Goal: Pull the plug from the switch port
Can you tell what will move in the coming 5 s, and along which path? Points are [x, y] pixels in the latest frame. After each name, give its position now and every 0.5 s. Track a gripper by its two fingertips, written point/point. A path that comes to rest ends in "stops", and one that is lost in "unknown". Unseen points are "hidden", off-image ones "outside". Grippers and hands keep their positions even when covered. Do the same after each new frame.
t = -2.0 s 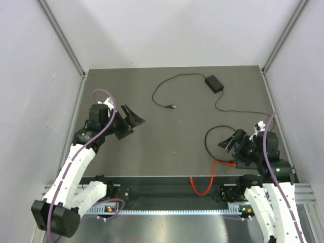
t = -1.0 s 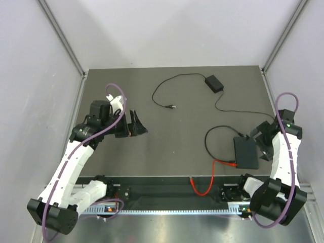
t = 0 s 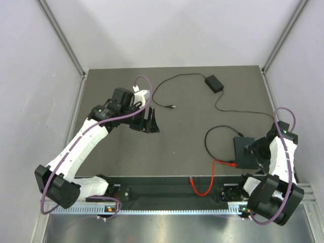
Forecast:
robot's left gripper: [148, 128]/[159, 131] [169, 128]/[179, 132] [193, 135]/[203, 140] [192, 141]/[201, 147] [181, 136]/[189, 142] [194, 141]/[201, 144] [223, 147]/[229, 149] [231, 154]/[238, 157] [230, 157]/[236, 160] [232, 160]/[236, 162] [232, 160]/[236, 161]
robot's right gripper: [246, 157]/[257, 173] [237, 150]/[246, 165] [232, 144]/[243, 156] [238, 135]/[254, 146] [238, 137]/[255, 145] [238, 147]/[244, 151] [245, 150]/[246, 151] [246, 155]/[246, 156] stops

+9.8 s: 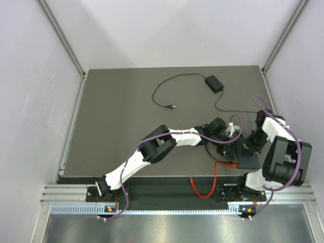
black ethernet cable: [219, 142] [217, 142] [209, 138] [197, 119] [154, 107] [128, 109] [121, 122] [123, 133] stops
robot's left gripper: [235, 163]/[236, 163] [231, 162]/[231, 162] [224, 156]/[224, 156] [215, 132]/[216, 132] [178, 102]/[178, 102] [138, 92]/[138, 92] [143, 127]/[144, 127] [141, 120]/[149, 117] [187, 117]/[194, 118] [218, 149]/[224, 151] [229, 156]/[235, 158]
robot's right gripper: [245, 157]/[246, 157] [245, 157]/[246, 158] [245, 157]/[245, 158] [245, 157]/[245, 157] [244, 157]/[244, 157] [243, 157]/[243, 157] [241, 157]/[242, 157] [238, 156]/[238, 156] [240, 155]/[240, 155] [243, 156]/[243, 156] [243, 156]/[243, 156]

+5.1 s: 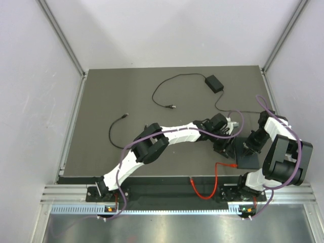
red ethernet cable: [213, 180] [213, 180] [213, 180] [216, 183] [216, 183] [216, 183] [216, 183] [216, 183] [215, 183] [211, 168] [201, 142]
robot's left gripper: [229, 157]/[235, 159] [232, 159]/[238, 161] [233, 164]/[238, 164] [234, 165]/[239, 165] [235, 165]/[238, 165] [235, 165]/[236, 165] [235, 165]/[236, 165] [235, 165]/[235, 165] [229, 164]/[229, 164] [220, 147]/[220, 147] [202, 113]/[203, 113]

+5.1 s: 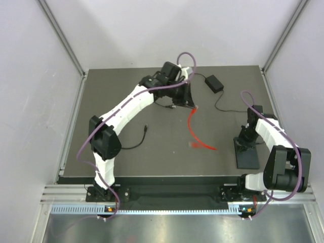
red ethernet cable: [197, 134] [177, 131] [187, 139] [187, 139] [187, 139] [187, 139] [189, 138] [185, 136] [158, 131] [138, 130] [133, 132]
robot's left gripper: [194, 107]/[194, 107] [165, 94]/[166, 94] [176, 132]/[186, 125] [179, 136]/[186, 128] [179, 127]/[187, 123] [168, 132]/[178, 135] [174, 125]/[179, 127] [175, 127]/[175, 127] [143, 108]/[143, 108] [125, 118]/[125, 118] [122, 119]/[122, 119]
robot's right gripper: [238, 151]/[238, 151] [232, 149]/[232, 149] [231, 148]/[231, 148] [231, 147]/[231, 147] [231, 147]/[231, 147] [231, 147]/[231, 147] [231, 147]/[231, 147] [230, 147]/[230, 147] [228, 147]/[228, 147] stops

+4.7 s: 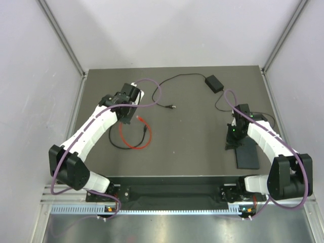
robot's left gripper: [122, 120]/[122, 120] [120, 120]/[120, 120] [114, 116]/[116, 118] [117, 98]/[124, 100] [179, 108]/[184, 109] [213, 130]/[219, 132] [241, 148]/[245, 150] [244, 150]/[247, 151] stops
robot's right gripper: [226, 148]/[226, 148] [225, 149]/[225, 149] [225, 150]/[225, 150] [224, 150]/[225, 150] [227, 137]/[230, 138] [258, 136]/[259, 138] [277, 140]/[278, 143] [271, 138]/[275, 145] [264, 142]/[268, 146] [263, 141]/[266, 145] [261, 140]/[263, 145]

